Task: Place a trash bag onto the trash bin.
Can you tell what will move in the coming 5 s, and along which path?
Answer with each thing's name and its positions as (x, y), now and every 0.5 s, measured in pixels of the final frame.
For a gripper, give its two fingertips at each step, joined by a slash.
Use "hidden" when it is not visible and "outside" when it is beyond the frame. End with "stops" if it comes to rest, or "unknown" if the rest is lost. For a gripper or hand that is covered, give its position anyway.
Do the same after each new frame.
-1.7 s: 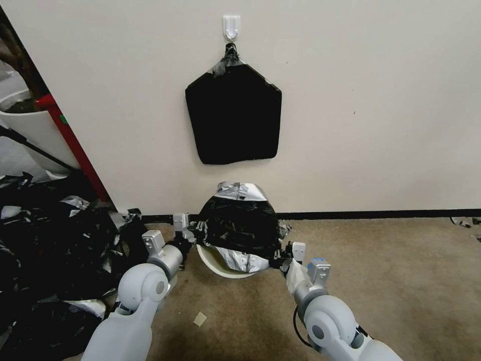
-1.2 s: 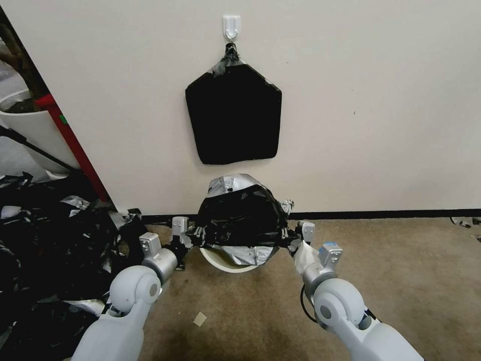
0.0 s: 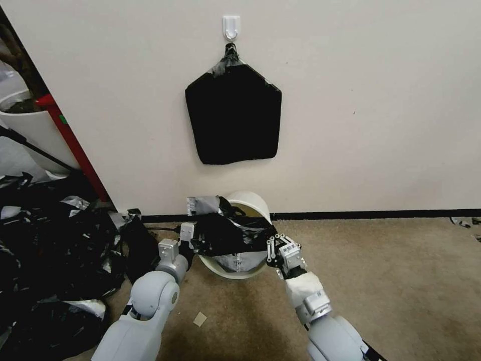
black trash bag: (232, 233) (236, 235) (241, 237) (245, 239) (240, 229) (239, 229) (239, 227) (239, 222) (239, 218) (237, 217) (243, 223)
cream round trash bin: (235, 235) (238, 236) (240, 237) (243, 238) (240, 226) (239, 226) (239, 225) (239, 222) (240, 219) (238, 217) (243, 223)
robot's left gripper: (207, 226)/(207, 226) (207, 228)/(207, 228) (211, 229)/(211, 229) (214, 220)/(214, 220) (211, 217)/(211, 217) (210, 217)/(210, 217) (205, 221)/(206, 221) (204, 217)/(204, 217) (206, 216)/(206, 216) (208, 215)/(208, 215) (214, 218)/(214, 218)
robot's right gripper: (265, 219)/(265, 219) (247, 215)/(247, 215) (291, 202)/(291, 202) (280, 259)/(280, 259) (265, 245)/(264, 245) (287, 241)/(270, 250) (301, 246)/(268, 251) (268, 252)/(242, 283) (266, 247)/(251, 266) (258, 257)/(256, 261) (249, 271)/(249, 271)

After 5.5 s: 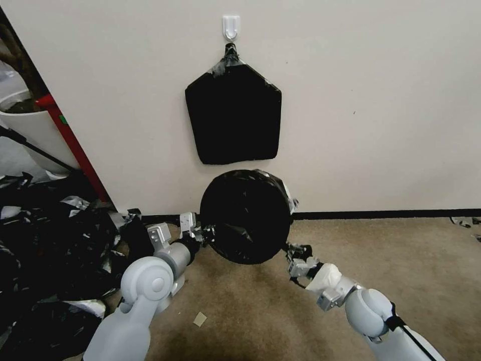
black trash bag: (247, 217) (246, 217) (247, 223) (257, 233) (264, 238) (271, 243) (273, 244) (274, 247) (269, 250) (258, 250) (249, 256)
cream round trash bin: (247, 217) (246, 217) (247, 223) (256, 232) (264, 235) (270, 238) (272, 240) (273, 243) (268, 246) (257, 249) (248, 256)
robot's left gripper: (219, 223)/(219, 223) (216, 218)/(216, 218) (219, 226)/(219, 226) (224, 230)/(224, 230) (230, 236)/(230, 236) (233, 234)/(233, 234) (235, 234)/(235, 234) (236, 236)/(236, 236) (238, 240)/(238, 240) (225, 245)/(225, 245) (216, 266)/(217, 266)
robot's right gripper: (276, 238)/(276, 238) (261, 276)/(257, 292) (242, 238)/(233, 250) (259, 222)/(259, 222) (267, 226)/(267, 226) (272, 230)/(271, 230) (271, 224)/(270, 224) (259, 243)/(259, 243) (269, 235)/(269, 235) (263, 226)/(252, 230) (269, 188)/(238, 208)

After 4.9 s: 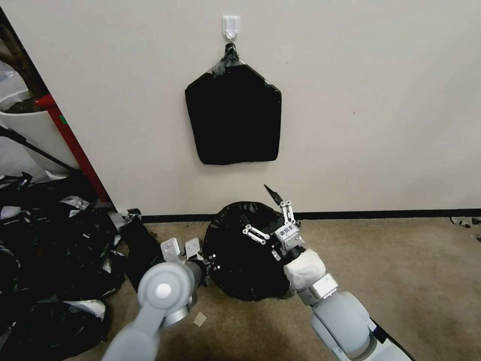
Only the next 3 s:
black trash bag: (250, 251) (245, 274) (249, 271) (250, 265) stops
cream round trash bin: (249, 252) (244, 275) (248, 273) stops
robot's left gripper: (217, 261)/(217, 261) (214, 294)/(214, 294) (216, 292)/(221, 288) (199, 287)/(221, 273) (150, 194)/(187, 195) (147, 185)/(183, 186) (147, 186)/(183, 186)
robot's right gripper: (266, 188)/(237, 206) (274, 196)/(240, 216) (274, 198)/(241, 218) (284, 198)/(251, 214) (351, 192)/(313, 192) (362, 199)/(323, 200) (361, 198)/(322, 200)

